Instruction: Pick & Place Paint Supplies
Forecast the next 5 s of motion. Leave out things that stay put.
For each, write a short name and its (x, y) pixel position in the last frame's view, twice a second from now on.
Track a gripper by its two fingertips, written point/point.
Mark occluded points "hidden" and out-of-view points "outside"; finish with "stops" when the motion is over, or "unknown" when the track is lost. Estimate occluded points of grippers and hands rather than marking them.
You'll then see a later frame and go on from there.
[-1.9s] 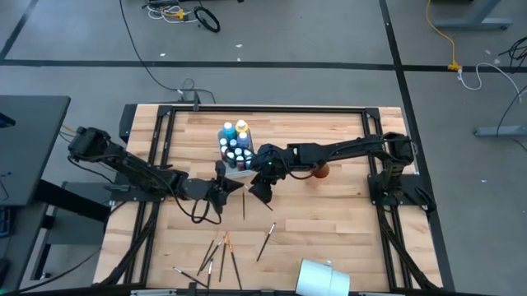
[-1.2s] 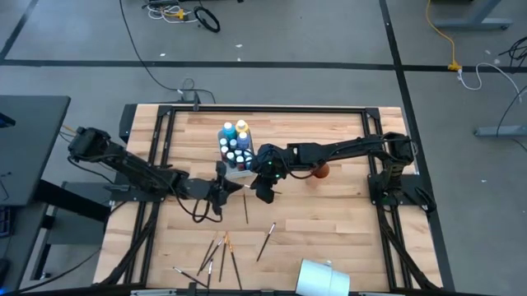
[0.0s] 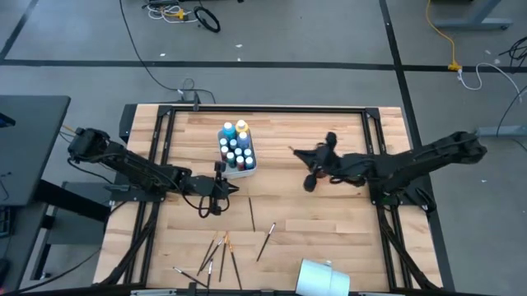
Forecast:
dark-handled paintbrush: (300, 156) (306, 162) (313, 167) (317, 170) stops
thin orange-tipped paintbrush: (251, 210) (256, 210) (261, 209) (267, 208) (269, 208) stops
robot's left gripper: (239, 188)/(239, 190) (239, 188)/(239, 190) (239, 188)/(239, 190) (241, 188)/(241, 190) (230, 198)/(232, 204) (220, 214)/(223, 220) (217, 229)/(220, 234) (216, 229)/(220, 234) (214, 231)/(218, 236) (216, 228)/(217, 229) (219, 230)/(219, 231)
robot's right gripper: (293, 152)/(293, 152) (310, 154)/(311, 153) (311, 157)/(313, 154) (314, 155)/(317, 148) (307, 159)/(309, 152) (307, 164)/(309, 156) (309, 162)/(311, 155) (310, 173)/(310, 165) stops

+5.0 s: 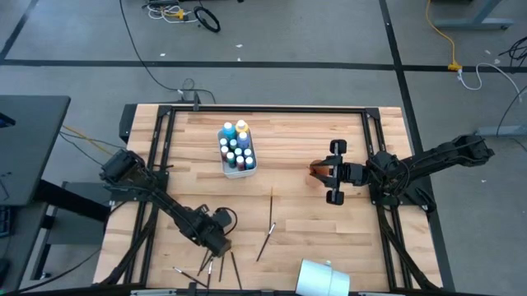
thin orange-tipped paintbrush: (207, 253) (207, 253) (207, 253) (197, 246) (206, 229) (222, 218) (236, 208) (245, 201) (260, 192) (286, 180) (311, 167)
robot's left gripper: (219, 230)/(219, 231) (217, 229)/(220, 234) (214, 231)/(217, 235) (216, 230)/(216, 230) (230, 212)/(230, 212) (242, 192)/(242, 192) (249, 196)/(249, 196) (253, 189)/(253, 189) (255, 189)/(256, 190) (254, 190)/(255, 194) (251, 191)/(252, 195)
robot's right gripper: (310, 173)/(310, 165) (310, 173)/(310, 165) (310, 174)/(310, 165) (310, 174)/(310, 165) (310, 174)/(310, 165) (293, 186)/(292, 178) (255, 199)/(254, 188) (249, 201)/(247, 190) (247, 195)/(247, 194) (266, 184)/(266, 184) (306, 160)/(306, 160)

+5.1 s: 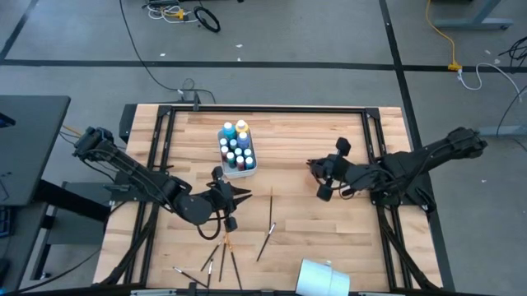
orange-tipped paintbrush: (223, 257) (223, 257) (223, 257) (223, 257) (223, 257) (223, 257) (223, 256) (222, 254) (230, 242) (245, 220) (259, 202)
robot's left gripper: (251, 191)/(252, 195) (251, 191)/(252, 194) (251, 191)/(252, 194) (249, 207)/(249, 210) (227, 223)/(229, 227) (224, 227)/(229, 233) (223, 230)/(229, 236) (225, 230)/(225, 230) (234, 220)/(234, 220) (245, 197)/(245, 198) (262, 183)/(262, 183)
robot's right gripper: (307, 162)/(307, 161) (308, 167)/(309, 166) (310, 172)/(310, 170) (307, 171)/(309, 166) (297, 175)/(298, 168) (297, 177)/(297, 170) (297, 177)/(297, 170) (297, 178)/(297, 170) (297, 177)/(297, 170) (291, 179)/(291, 172) (275, 193)/(274, 186)

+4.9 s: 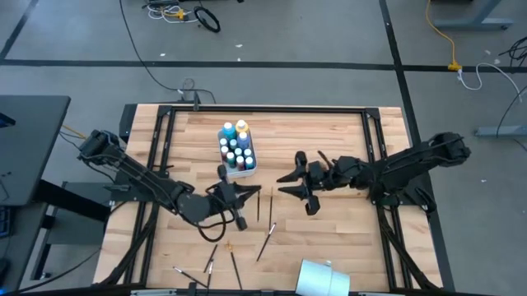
orange-tipped paintbrush: (259, 203) (263, 199) (269, 195) (277, 189) (296, 178) (308, 171) (313, 172) stops
robot's left gripper: (261, 187)/(261, 187) (269, 184)/(269, 184) (271, 182)/(271, 182) (271, 182)/(271, 184) (266, 184)/(267, 188) (265, 184)/(266, 188) (265, 188)/(266, 192) (253, 202)/(254, 206) (218, 233)/(218, 237) (186, 254)/(185, 259) (175, 261)/(173, 266)
robot's right gripper: (279, 188)/(277, 181) (266, 197)/(264, 190) (265, 193)/(264, 188) (267, 190)/(267, 190) (295, 172)/(295, 171) (306, 164)/(306, 164) (309, 177)/(310, 174) (303, 171)/(305, 167) (295, 185)/(295, 180) stops

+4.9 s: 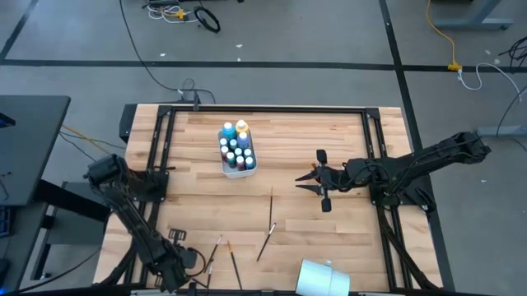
black paintbrush with silver ferrule: (190, 277) (190, 277) (190, 277) (191, 275) (195, 261) (218, 243) (243, 226) (259, 215) (268, 204) (273, 197) (273, 194)
black paintbrush with silver ferrule: (213, 253) (213, 253) (213, 253) (213, 253) (217, 245) (219, 240) hidden hidden (219, 240) stops
small silver-tipped paintbrush: (209, 276) (209, 276) (209, 276) (211, 276) (218, 276) stops
robot's left gripper: (176, 260)/(174, 265) (175, 271)/(173, 275) (173, 266)/(172, 270) (173, 265)/(172, 269) (174, 252)/(174, 253) (199, 230)/(199, 230) (239, 202)/(239, 202) (256, 201)/(256, 201) (265, 187)/(265, 186) (272, 185)/(272, 185) (273, 186)/(273, 186)
robot's right gripper: (296, 185)/(295, 180) (296, 186)/(295, 181) (296, 190)/(296, 185) (296, 190)/(296, 185) (295, 188)/(295, 183) (292, 185)/(291, 180) (273, 197)/(271, 191) (265, 202)/(263, 194) (265, 202)/(263, 194) (264, 196)/(263, 193) (264, 194)/(264, 194)

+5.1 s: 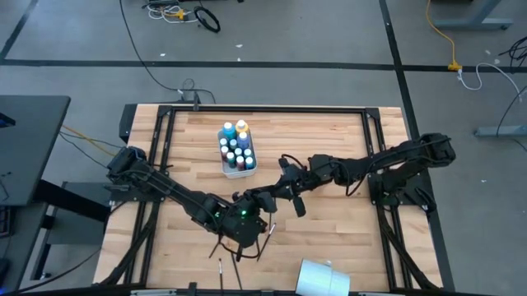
black paintbrush with silver ferrule: (273, 194) (283, 183) (304, 174) (317, 171) stops
robot's left gripper: (274, 186)/(273, 186) (267, 185)/(266, 190) (250, 177)/(249, 182) (242, 174)/(242, 179) (235, 176)/(235, 180) (235, 176)/(235, 180) (235, 176)/(235, 180) (235, 176)/(235, 180) (235, 176)/(235, 180) (236, 177)/(236, 181) (240, 190)/(241, 194)
robot's right gripper: (265, 195)/(265, 194) (276, 180)/(276, 180) (302, 168)/(302, 168) (315, 165)/(316, 165) (314, 166)/(315, 166) (311, 166)/(311, 166) (311, 174)/(311, 173) (310, 170)/(311, 165) (313, 163)/(315, 157) (312, 170)/(313, 162) (300, 174)/(301, 167)

